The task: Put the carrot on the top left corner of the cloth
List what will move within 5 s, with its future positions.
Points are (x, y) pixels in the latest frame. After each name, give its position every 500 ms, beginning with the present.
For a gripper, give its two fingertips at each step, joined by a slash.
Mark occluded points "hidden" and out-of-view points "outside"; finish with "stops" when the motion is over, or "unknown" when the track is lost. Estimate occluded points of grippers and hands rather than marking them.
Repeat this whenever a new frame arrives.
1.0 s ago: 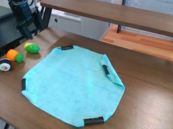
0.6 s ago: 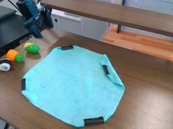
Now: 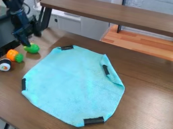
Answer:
orange toy carrot: (15, 56) (15, 56) (15, 56) (15, 56) (15, 56) (15, 56) (15, 56) (16, 56) (26, 53) (41, 49) (56, 46)
black and white toy sushi roll: (5, 65) (5, 65) (5, 65) (5, 65) (5, 65) (4, 67) stops
black robot gripper: (28, 46)/(39, 36) (18, 50)/(29, 39) (12, 50)/(23, 38) (8, 55)/(19, 44) (7, 58)/(19, 47) (9, 61)/(20, 51) (10, 62)/(20, 53) (12, 61)/(21, 52) (21, 59)/(30, 50) (37, 55)/(43, 47) (53, 52)/(57, 44)

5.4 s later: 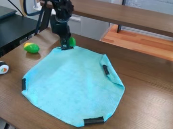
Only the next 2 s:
orange toy carrot: (68, 43) (67, 45) (67, 51) stops
black robot gripper: (66, 49)/(67, 42) (66, 51)/(68, 44) (67, 56)/(68, 46) (64, 46)/(65, 36) (53, 41)/(52, 28)

